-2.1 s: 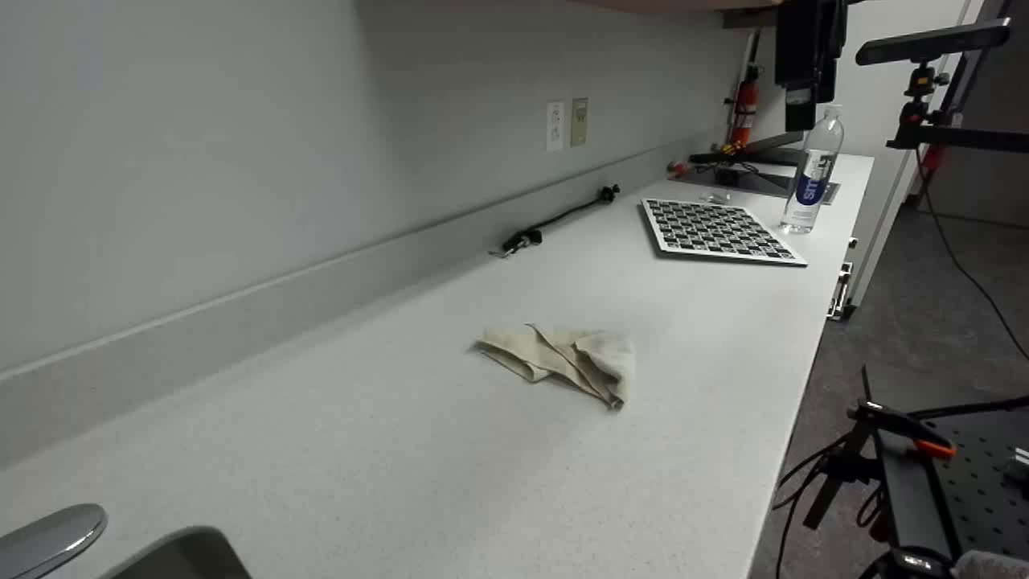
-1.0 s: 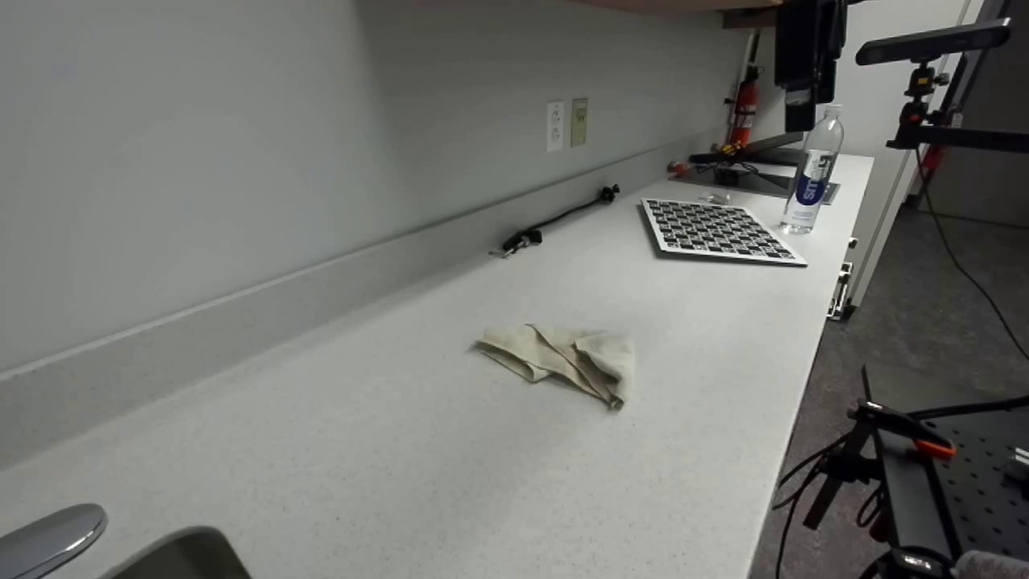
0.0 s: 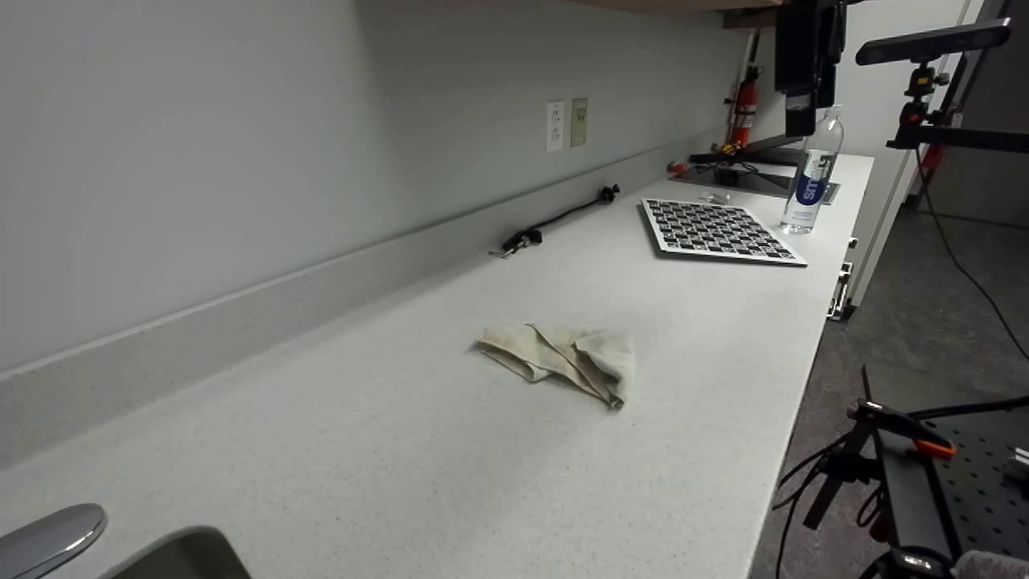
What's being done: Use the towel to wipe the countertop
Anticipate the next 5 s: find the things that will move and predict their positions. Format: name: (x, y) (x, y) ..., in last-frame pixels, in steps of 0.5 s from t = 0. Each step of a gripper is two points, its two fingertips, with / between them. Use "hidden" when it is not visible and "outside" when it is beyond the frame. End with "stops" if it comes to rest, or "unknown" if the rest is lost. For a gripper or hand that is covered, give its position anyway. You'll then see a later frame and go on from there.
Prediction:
gripper: (821, 106)/(801, 133) (799, 152)/(780, 182) (713, 190)/(686, 218) (637, 228)/(602, 251) (616, 274)/(580, 298) (622, 304)/(585, 328) (628, 329)/(589, 353) (626, 344)/(585, 366) (622, 354)/(581, 377) (615, 368)/(588, 384) (604, 373)/(600, 375)

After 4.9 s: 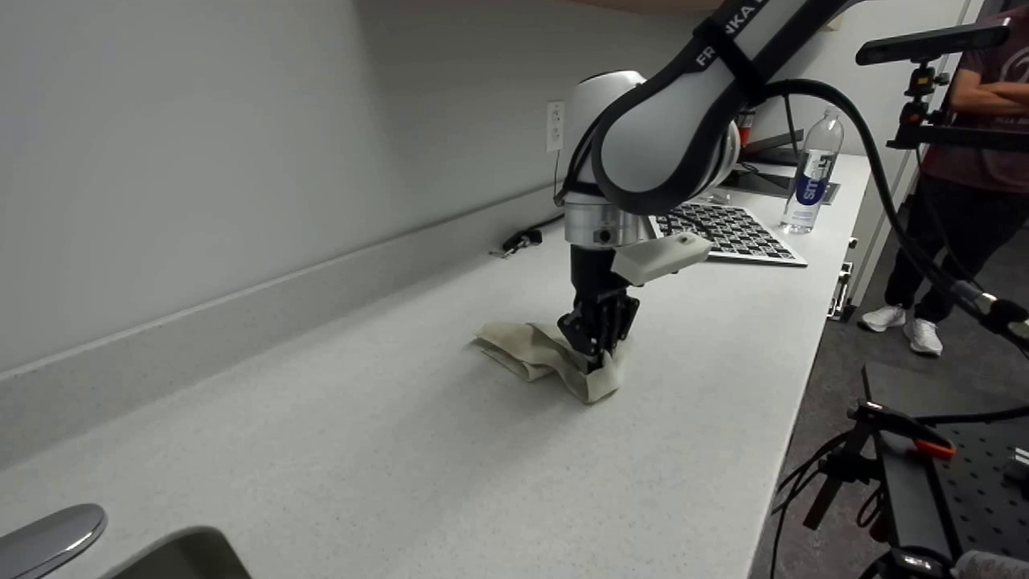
beige towel: (559, 359) (569, 363) (612, 347) (658, 330) (653, 309) (620, 321) (582, 355) (583, 371) (585, 377) (577, 379) (558, 378)
gripper: (605, 373)/(597, 377) (629, 368)/(627, 369) (705, 360)/(703, 361) (729, 304)/(727, 305) (693, 247)/(692, 248) (638, 234)/(636, 235) (589, 281)/(587, 281) (587, 325)/(585, 326) (599, 348)/(597, 350) (586, 364)/(584, 365) (569, 366)/(567, 367)

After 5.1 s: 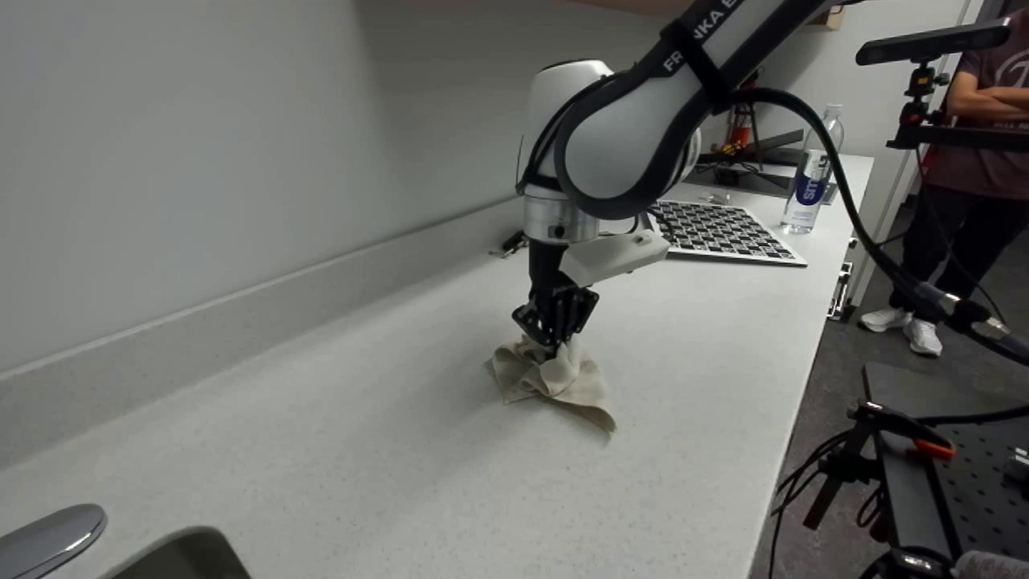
beige towel: (553, 378) (526, 380) (515, 378) (521, 378) (543, 379) (579, 375) (614, 370) (641, 365) (651, 367) (622, 374) (579, 381)
gripper: (558, 364)/(556, 365) (481, 373)/(478, 375) (452, 366)/(449, 367) (481, 363)/(478, 364) (503, 366)/(500, 367) (550, 353)/(547, 353) (589, 347)/(587, 347) (618, 343)/(615, 342) (627, 343)/(624, 342) (590, 367)/(587, 368) (521, 357)/(518, 358)

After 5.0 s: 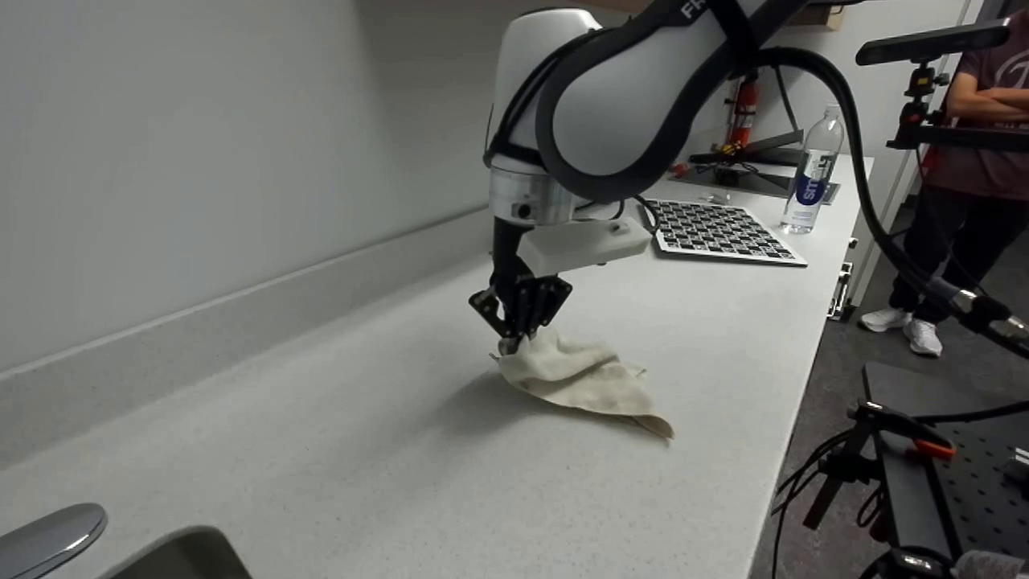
beige towel: (579, 381) (498, 369) (495, 386) (498, 396) (480, 406) (443, 435) (432, 443) (455, 411) (501, 364) (533, 343) (539, 343)
gripper: (521, 357)/(518, 358) (460, 299)/(457, 300) (500, 331)/(498, 332) (513, 365)/(510, 366) (495, 378)/(492, 380) (449, 408)/(446, 410) (398, 449)/(394, 451) (428, 419)/(425, 422) (485, 362)/(483, 363) (533, 338)/(530, 338) (527, 342)/(524, 343)

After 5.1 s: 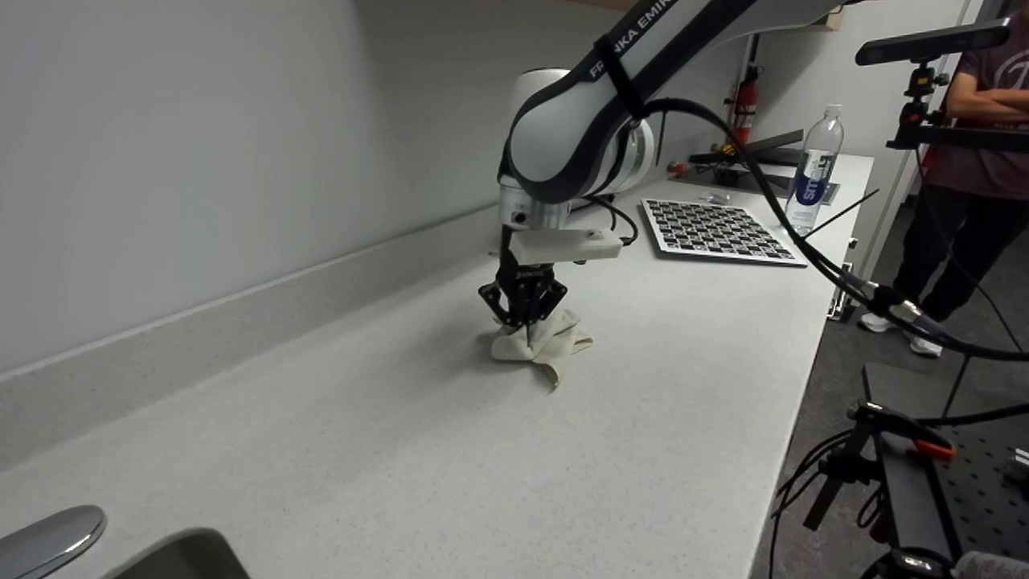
beige towel: (540, 343) (507, 375) (474, 407) (489, 391) (511, 368) (536, 350) (557, 343) (555, 346) (552, 352) (548, 359) (547, 362)
gripper: (522, 346)/(519, 346) (471, 399)/(468, 401) (424, 432)/(420, 434) (457, 385)/(454, 386) (493, 360)/(490, 361) (544, 332)/(541, 332) (547, 334)/(544, 334) (524, 333)/(522, 334) (549, 304)/(535, 311) (587, 284)/(547, 306) (635, 288)/(592, 315)

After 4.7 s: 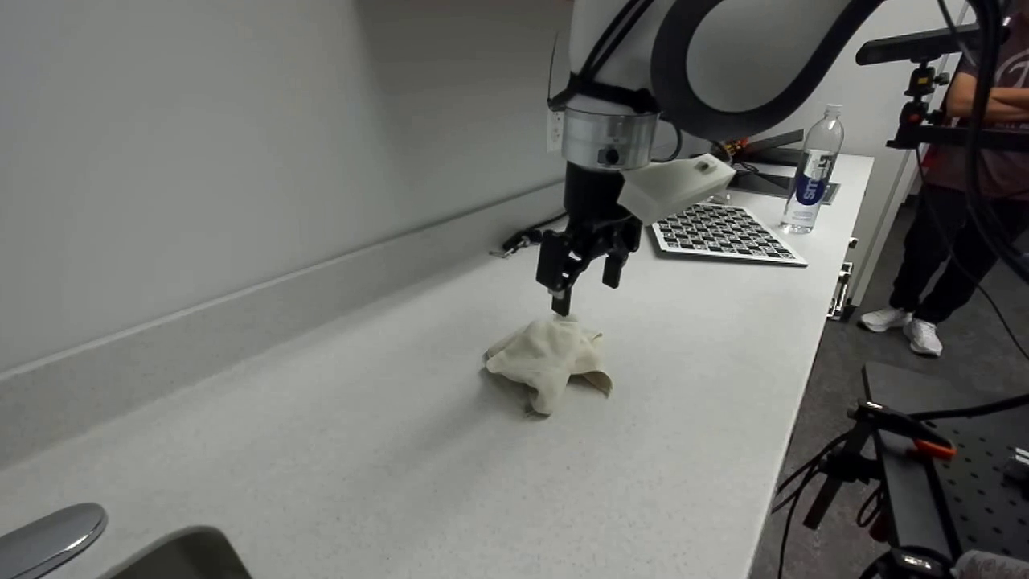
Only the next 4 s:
gripper: (607, 285)/(561, 311) (661, 278)/(621, 306) (695, 243)/(654, 270) (706, 232)/(664, 258) stops

